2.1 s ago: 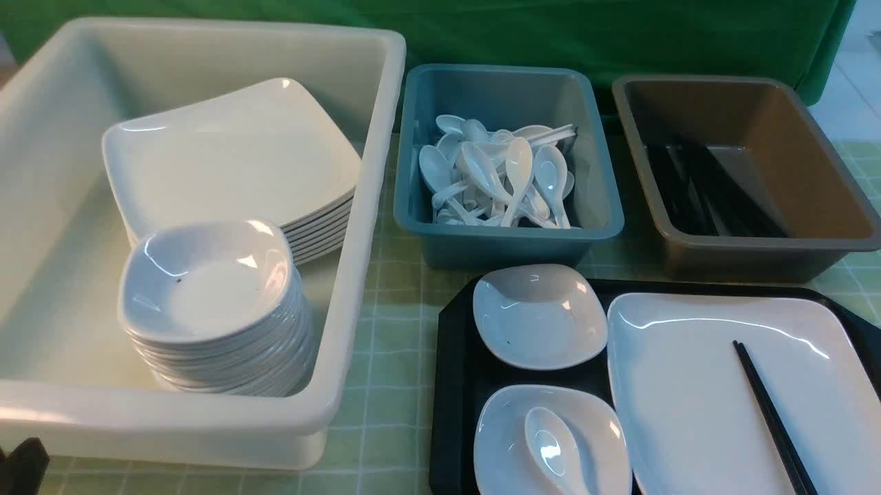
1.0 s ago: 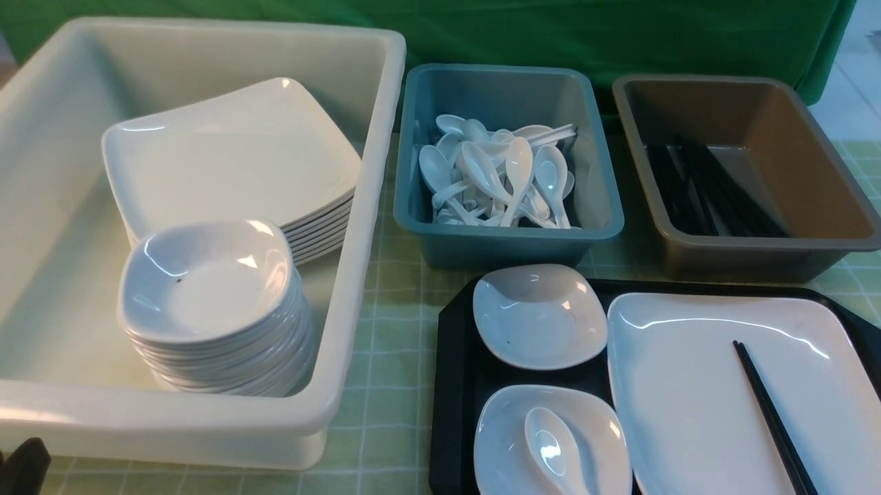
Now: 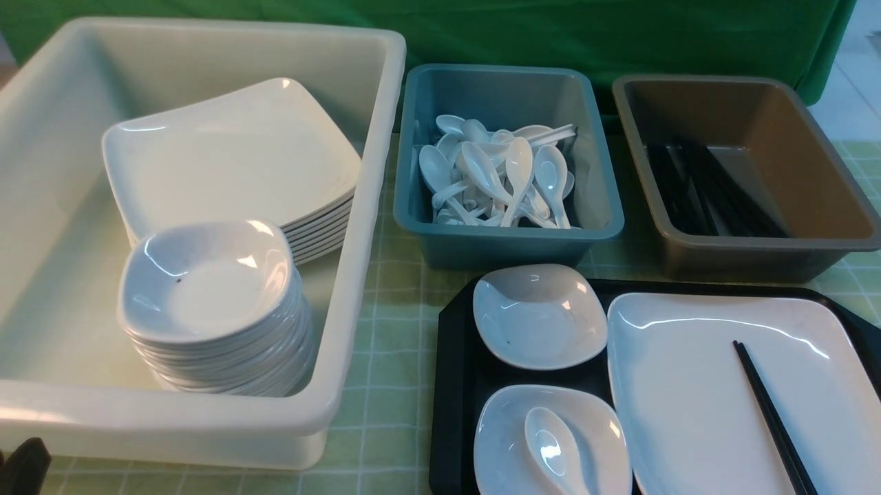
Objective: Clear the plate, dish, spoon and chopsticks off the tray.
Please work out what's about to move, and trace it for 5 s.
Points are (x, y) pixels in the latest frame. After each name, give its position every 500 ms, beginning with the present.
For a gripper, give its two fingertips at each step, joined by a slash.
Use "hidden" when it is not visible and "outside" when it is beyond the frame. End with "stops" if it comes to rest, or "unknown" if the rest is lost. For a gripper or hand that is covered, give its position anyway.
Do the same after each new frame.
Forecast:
black chopsticks: (778, 424) (778, 424) (778, 424) (778, 424) (778, 424) (777, 413) (787, 238) (737, 117) (706, 137) (716, 183) (719, 193)
robot's right gripper: outside outside outside outside outside outside (811, 340)/(824, 338) (706, 135)/(717, 134) (673, 188)/(702, 188) (796, 206)/(796, 206) outside

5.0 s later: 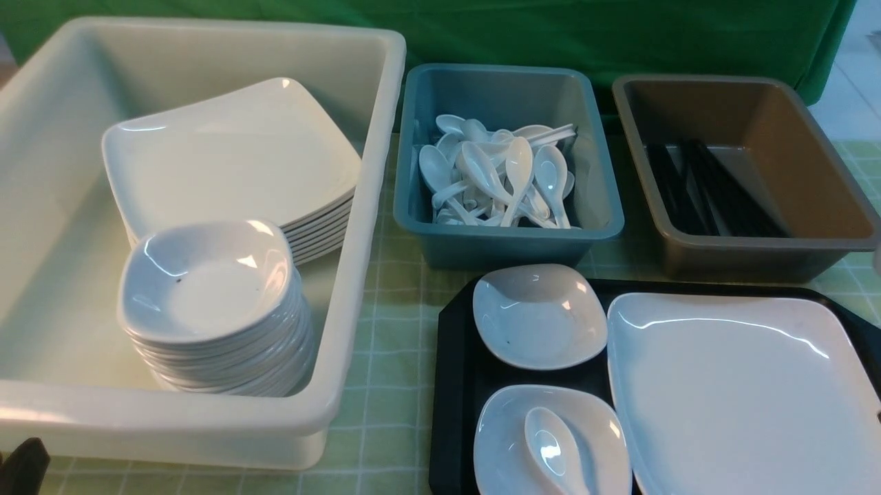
white soup spoon: (556, 455) (556, 455) (556, 455) (556, 455) (556, 455) (556, 455) (556, 455) (556, 455) (545, 447) (536, 235) (484, 105)
robot's left gripper: outside/(7, 441) outside outside (269, 402)/(269, 402) outside outside outside/(617, 492) (552, 489)/(601, 479) (544, 474)/(561, 472) (543, 244)/(558, 240) (461, 106)/(466, 104)

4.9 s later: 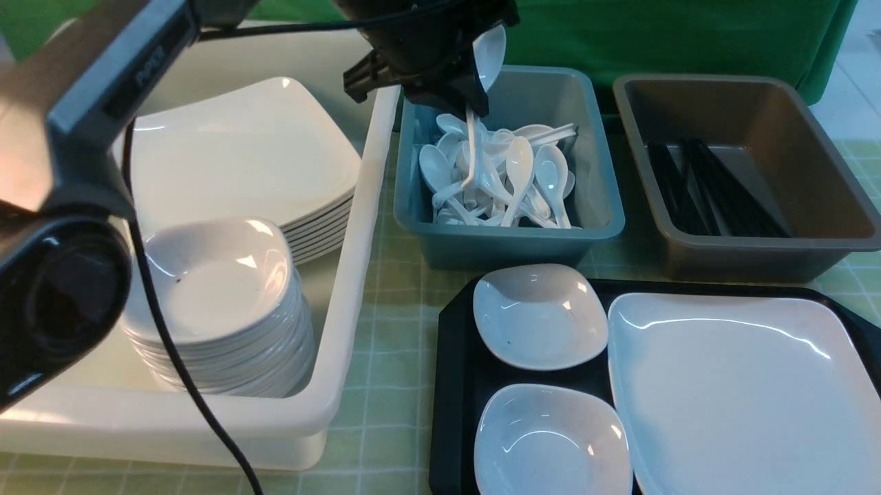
white soup spoon: (480, 96) (497, 141) (511, 176) stops
small white dish: (552, 448) (552, 448) (552, 448) (552, 448) (552, 448) (552, 449) (555, 451) (517, 421) (283, 277) (162, 207) (194, 240)
robot's left gripper: (465, 101)/(471, 99) (456, 124)/(475, 116) (483, 60)/(500, 49) (482, 287)/(483, 287) (474, 390)/(499, 398) (472, 365)/(513, 390) (494, 391)/(534, 413) (518, 394)/(520, 395) (270, 162)/(273, 162) (64, 167)/(67, 167) (113, 206)/(127, 206)

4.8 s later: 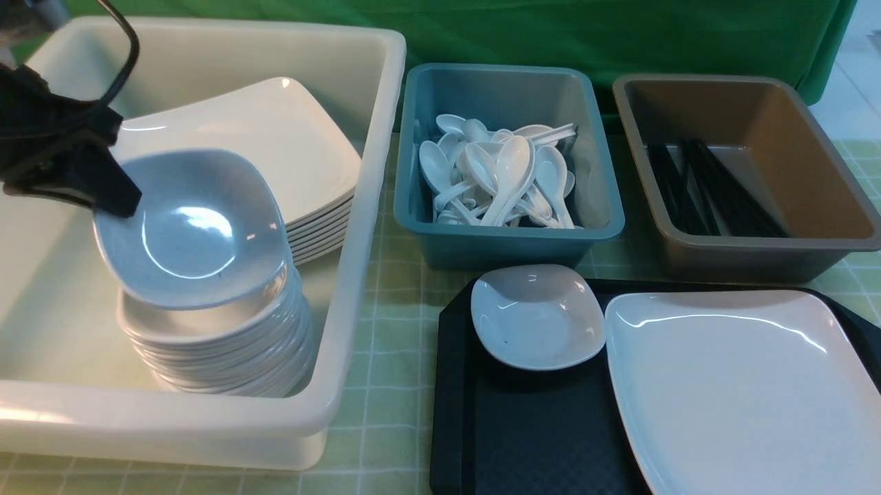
small white dish: (191, 230) (198, 256) (204, 276) (204, 276) (204, 276) hidden hidden hidden hidden (204, 276) (204, 276)
small white dish: (538, 318) (538, 318) (538, 318) (538, 318) (538, 318) (538, 318) (544, 317) (550, 313) (547, 310) (555, 305) (576, 284)
robot's left gripper: (109, 193)/(111, 193) (36, 164)/(91, 161) (267, 91)/(271, 90) (534, 352)/(550, 353) (539, 358)/(593, 341) (542, 361)/(581, 323) (552, 381)/(577, 347) (508, 385)/(532, 352) (508, 353)/(534, 323) (513, 335)/(520, 328) (513, 297)/(515, 296)

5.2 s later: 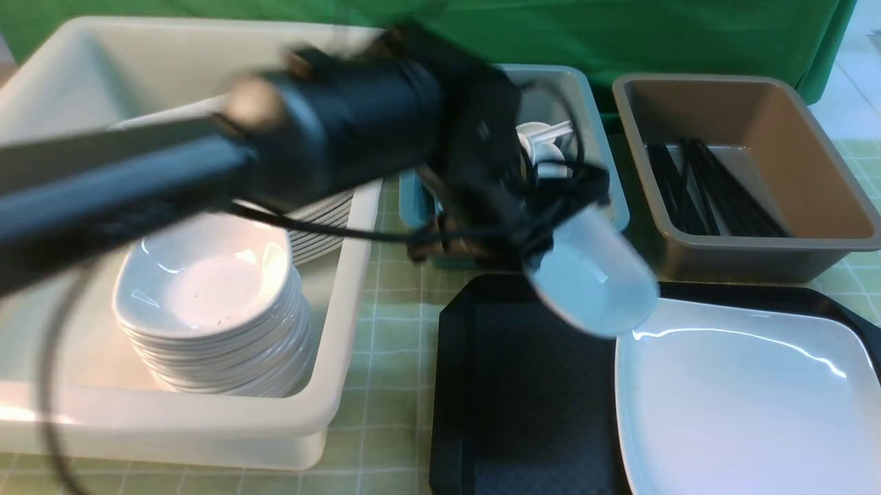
small white dish: (589, 269) (311, 176) (223, 238) (205, 264) (198, 268) (198, 268) hidden (198, 268) stops
large white square plate: (750, 414) (750, 414) (750, 414) (750, 414) (750, 414) (750, 414) (750, 414) (748, 409) (737, 382) (653, 264) (457, 11)
robot's left gripper: (523, 253)/(526, 253) (214, 126)/(217, 126) (121, 254)/(123, 252) (113, 294)/(145, 271) (112, 254)/(187, 211) (502, 351)/(504, 350) (620, 378)/(659, 387) (617, 385)/(662, 396) (651, 378)/(655, 379) (629, 199)/(632, 199) outside

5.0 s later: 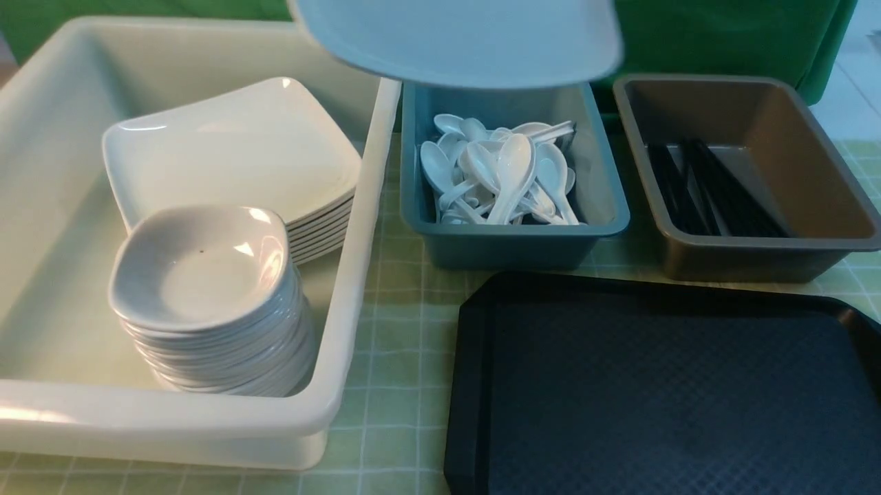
large white square plate: (457, 11) (207, 44) (227, 107) (228, 130) (229, 153) (230, 162) stops
robot's left gripper: outside outside (97, 93)/(99, 92) (65, 142)/(84, 132) (25, 75)/(43, 66) outside outside outside outside outside outside

